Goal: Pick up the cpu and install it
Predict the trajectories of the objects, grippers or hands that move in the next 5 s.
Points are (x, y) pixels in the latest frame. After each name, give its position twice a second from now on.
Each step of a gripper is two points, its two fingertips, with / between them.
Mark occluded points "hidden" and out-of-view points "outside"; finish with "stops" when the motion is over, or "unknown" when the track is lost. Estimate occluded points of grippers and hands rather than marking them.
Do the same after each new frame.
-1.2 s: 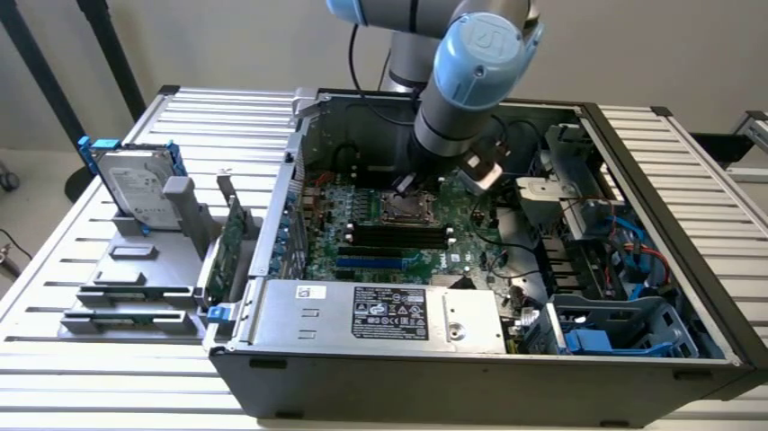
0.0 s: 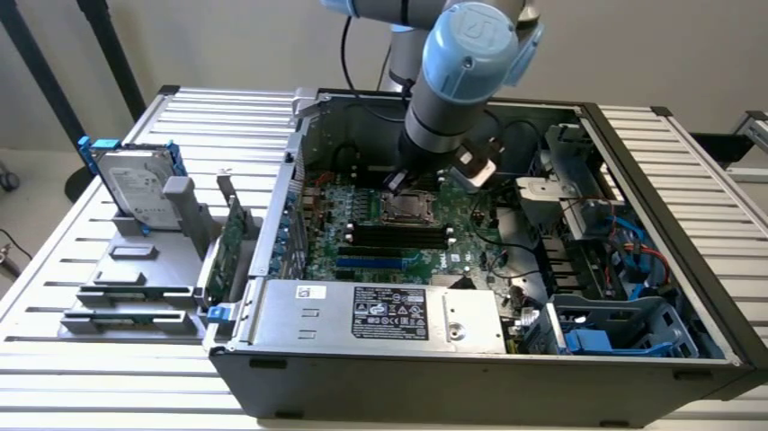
gripper: (409, 185)/(410, 185) (405, 184)/(405, 184) (399, 183)/(399, 183) (394, 181)/(395, 181) (393, 180)/(393, 180) (393, 180)/(393, 180) (393, 180)/(393, 180) (393, 182)/(393, 182) (393, 184)/(393, 184) (393, 186)/(393, 186) (394, 195)/(394, 194)

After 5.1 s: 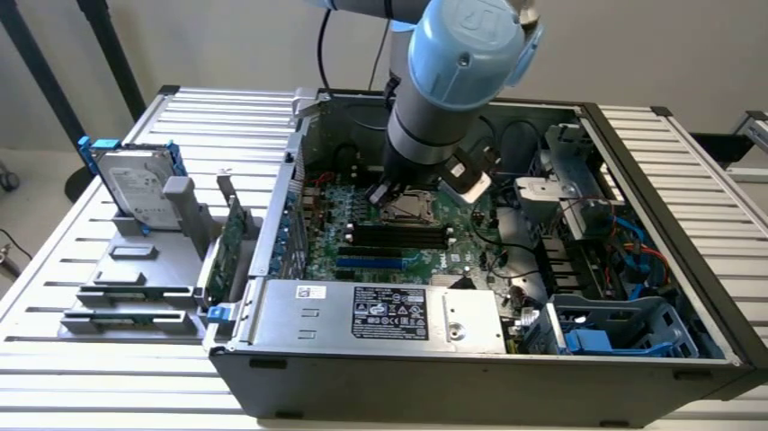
gripper: (394, 196)/(394, 195) (394, 198)/(394, 198) (392, 202)/(393, 201) (389, 204)/(389, 204) (388, 206)/(389, 205) (384, 208)/(384, 208) (380, 211)/(381, 211) (379, 216)/(380, 215) (377, 220)/(378, 219) stops

